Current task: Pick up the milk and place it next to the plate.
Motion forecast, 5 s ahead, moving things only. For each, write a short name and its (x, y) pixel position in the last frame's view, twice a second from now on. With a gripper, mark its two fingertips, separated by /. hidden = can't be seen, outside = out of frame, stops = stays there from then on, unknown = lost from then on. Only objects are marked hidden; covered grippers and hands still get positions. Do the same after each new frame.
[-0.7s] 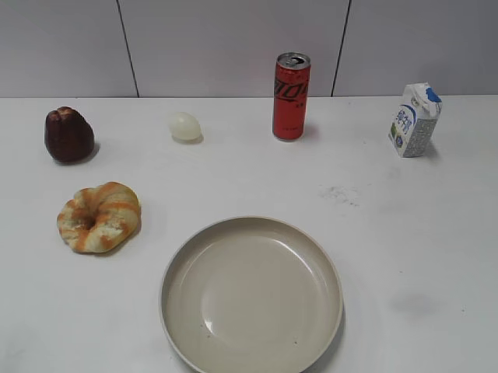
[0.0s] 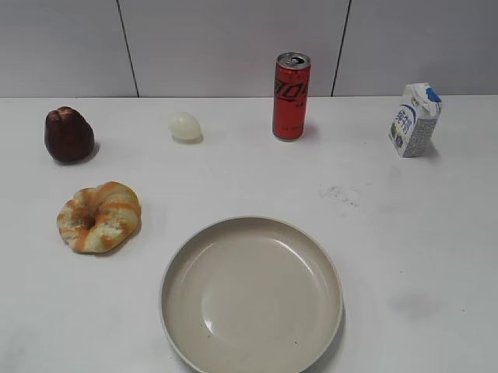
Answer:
white and blue milk carton: (416, 120) (416, 120) (416, 120) (416, 120) (416, 120) (416, 115) (416, 87) (412, 93) (396, 213) (381, 235) (376, 240)
robot's right gripper: outside outside (480, 74)/outside (419, 66)/(458, 62) (404, 117)/(439, 110) (409, 124)/(428, 120) (426, 61)/(446, 58) (398, 93)/(421, 87) (388, 221)/(414, 218) (371, 238)/(395, 236) (348, 241)/(390, 236)

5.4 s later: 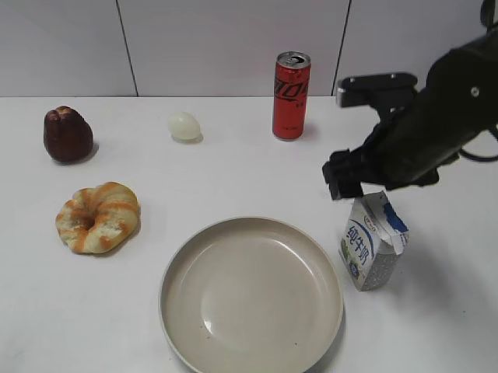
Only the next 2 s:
robot's right gripper: (340, 190)/(387, 183) (433, 71)/(478, 66) (477, 81)/outside outside outside

